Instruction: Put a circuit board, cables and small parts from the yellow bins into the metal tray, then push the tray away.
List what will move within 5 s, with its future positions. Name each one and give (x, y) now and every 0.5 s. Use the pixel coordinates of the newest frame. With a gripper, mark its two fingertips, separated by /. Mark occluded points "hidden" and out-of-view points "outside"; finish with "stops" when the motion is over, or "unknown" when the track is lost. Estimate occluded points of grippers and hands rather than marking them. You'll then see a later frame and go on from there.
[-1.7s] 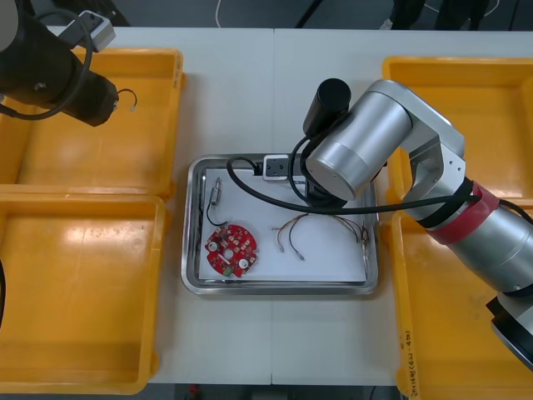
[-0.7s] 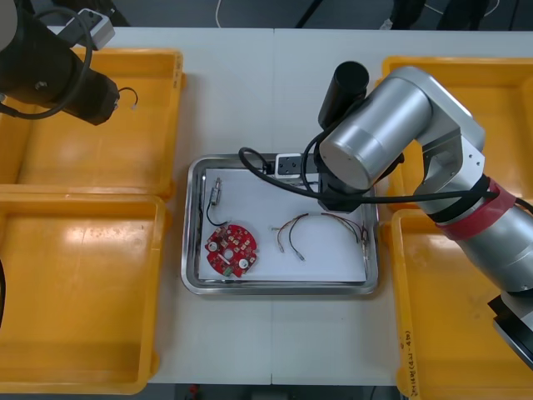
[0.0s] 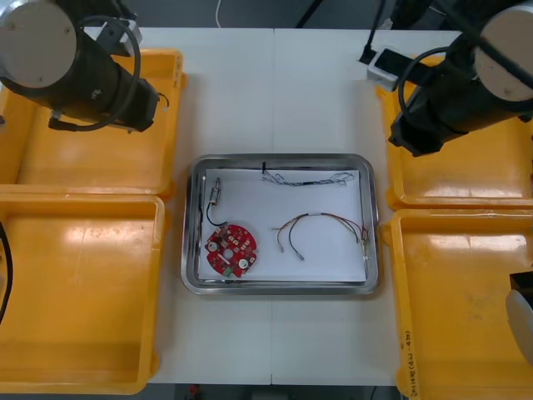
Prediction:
brass-coloured part with black lead: (147, 107) (200, 140) hidden hidden hidden hidden (247, 191) stops
robot's left gripper: (142, 121)/(134, 120) (193, 151)/(186, 149) (234, 177)/(227, 176) (248, 191)/(242, 190) (249, 196)/(241, 194) (257, 198)/(233, 191) (238, 172)/(210, 166) (166, 147)/(136, 145) (93, 150)/(61, 152) (46, 184)/(14, 185) (37, 208)/(4, 211)
robot's right gripper: (393, 142)/(410, 117) (454, 148)/(483, 137) (499, 182)/(531, 177) (526, 223)/outside (529, 242)/outside (521, 248)/outside (520, 251)/outside (520, 245)/outside (473, 243)/(504, 238) (394, 241)/(418, 225) (329, 273)/(344, 245)

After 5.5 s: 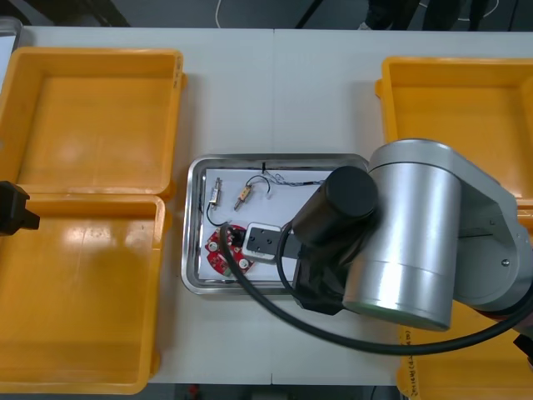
metal tray: (280, 223) (280, 223) (280, 223) (280, 223) (280, 223) (276, 214) (272, 203) (275, 187) (282, 174) (284, 160) (280, 141)
round red circuit board: (232, 250) (232, 250) (232, 250) (232, 250) (232, 250) (229, 242) (225, 233) (227, 216) (232, 199) (233, 182) (231, 162)
silver cylindrical part with black lead: (215, 199) (215, 199) (215, 199) (215, 199) (215, 199) (209, 193) (202, 186) (205, 172) (216, 155) (221, 139) (220, 120)
brass-coloured part with black lead: (247, 191) (247, 191) (247, 191) (247, 191) (247, 191) (243, 184) (238, 174) (241, 160) (251, 146) (256, 131) (255, 114)
twisted blue and white cable: (306, 179) (306, 179) (306, 179) (306, 179) (306, 179) (300, 170) (292, 159) (295, 145) (307, 136) (311, 124) (311, 109)
robot's right gripper: (305, 286)/(311, 253) (283, 291)/(282, 260) (287, 308)/(283, 278) (279, 306)/(275, 277) (282, 302)/(278, 274) (281, 288)/(280, 278) (278, 273)/(277, 264) (280, 253)/(279, 246) (286, 241)/(286, 233) (282, 225)/(282, 218) (275, 204)/(276, 197)

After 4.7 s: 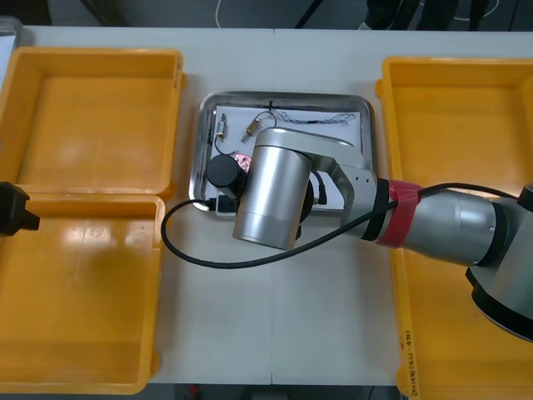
metal tray: (283, 153) (277, 132) (273, 112) (273, 95) (273, 85) (272, 78) (275, 75) stops
round red circuit board: (232, 175) (229, 153) (226, 132) (227, 117) (228, 106) (228, 101) stops
silver cylindrical part with black lead: (221, 132) (218, 112) (214, 93) (214, 78) (212, 69) (212, 64) (214, 61) stops
brass-coloured part with black lead: (257, 125) (253, 106) (249, 87) (247, 72) (246, 61) (245, 56) stops
twisted blue and white cable: (311, 118) (308, 102) (303, 84) (301, 68) (297, 57) (295, 49) (297, 46) stops
robot's right gripper: (281, 216)/(281, 209) (272, 194)/(273, 187) (264, 170)/(265, 164) (264, 150)/(264, 144) (266, 138)/(267, 132) (268, 131)/(268, 125) (272, 129)/(272, 119) (279, 144)/(282, 119) (289, 149)/(297, 123) (317, 152)/(336, 130) (373, 157)/(401, 148)

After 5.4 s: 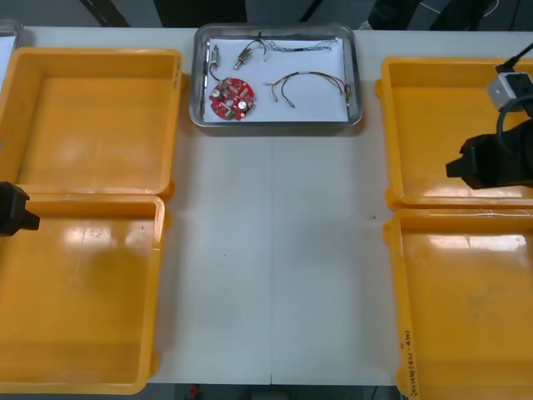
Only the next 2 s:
robot's right gripper: (449, 173)/(478, 171) (494, 215)/(527, 215) (507, 238)/outside (513, 237)/outside (513, 237)/outside

